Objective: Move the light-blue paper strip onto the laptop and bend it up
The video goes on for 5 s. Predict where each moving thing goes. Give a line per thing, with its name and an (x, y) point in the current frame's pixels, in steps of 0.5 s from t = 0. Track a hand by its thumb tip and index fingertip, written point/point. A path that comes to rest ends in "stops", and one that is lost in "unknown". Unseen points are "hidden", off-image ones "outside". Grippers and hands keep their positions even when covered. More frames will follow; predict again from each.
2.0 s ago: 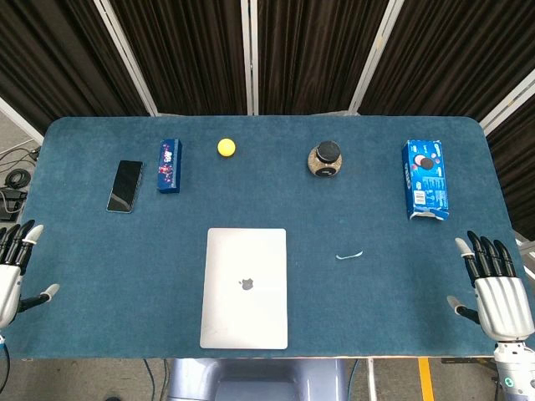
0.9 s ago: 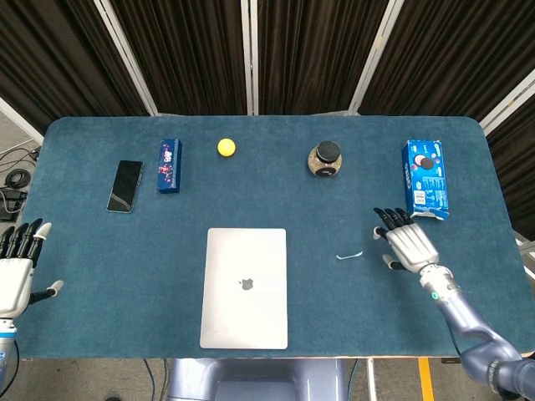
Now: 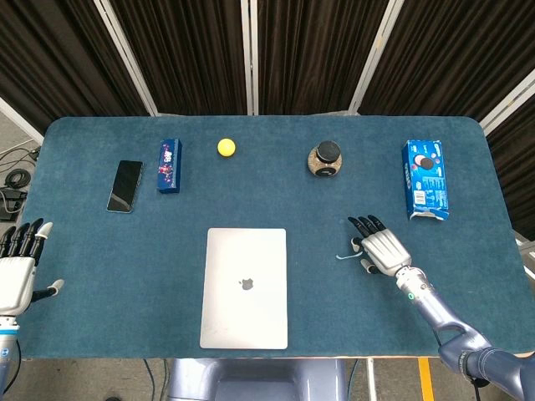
light-blue paper strip: (349, 256) (351, 259) (333, 256) (287, 257) (240, 274) (230, 281) (223, 274) stops
left robot hand: (63, 282)/(52, 223) (62, 281)/(50, 223) (63, 281)/(50, 222) (63, 281)/(51, 222) (63, 280)/(49, 222) (62, 280)/(48, 221) (63, 281)/(50, 222) (76, 275)/(71, 220) (117, 257)/(134, 235) (178, 267)/(195, 261) (215, 284)/(229, 275)
right robot hand: (363, 261)/(356, 251) (364, 259)/(361, 253) (347, 255)/(344, 250) (297, 251)/(291, 244) (247, 266)/(240, 261) (234, 276)/(227, 271) (256, 265)/(230, 253) (351, 260)/(321, 219) (417, 283)/(415, 224) (426, 286)/(430, 227) (431, 284)/(436, 224)

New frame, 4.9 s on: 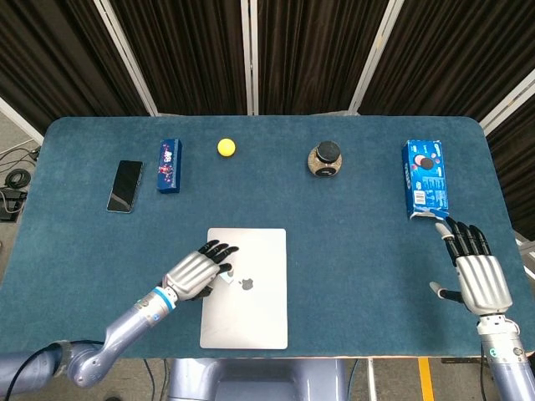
robot's left hand: (221, 257) (226, 261) (223, 262) (227, 265) (227, 264) (229, 267) (230, 266) (228, 265) (226, 269) (225, 266) (224, 271)

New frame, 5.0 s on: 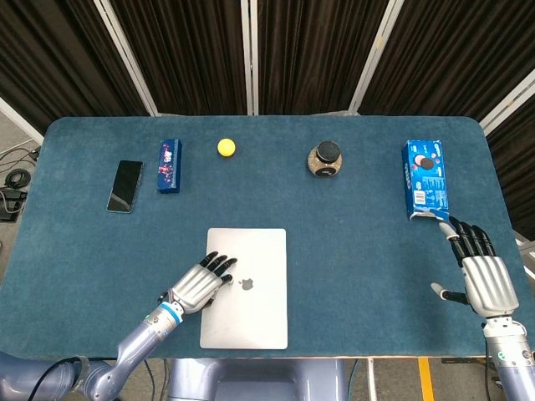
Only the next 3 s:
left robot hand: (217, 290)/(227, 282) (219, 288)/(228, 282) (219, 288)/(229, 282) (219, 288)/(229, 281) (218, 287)/(228, 281) (208, 276)/(223, 260) (196, 259)/(218, 228)

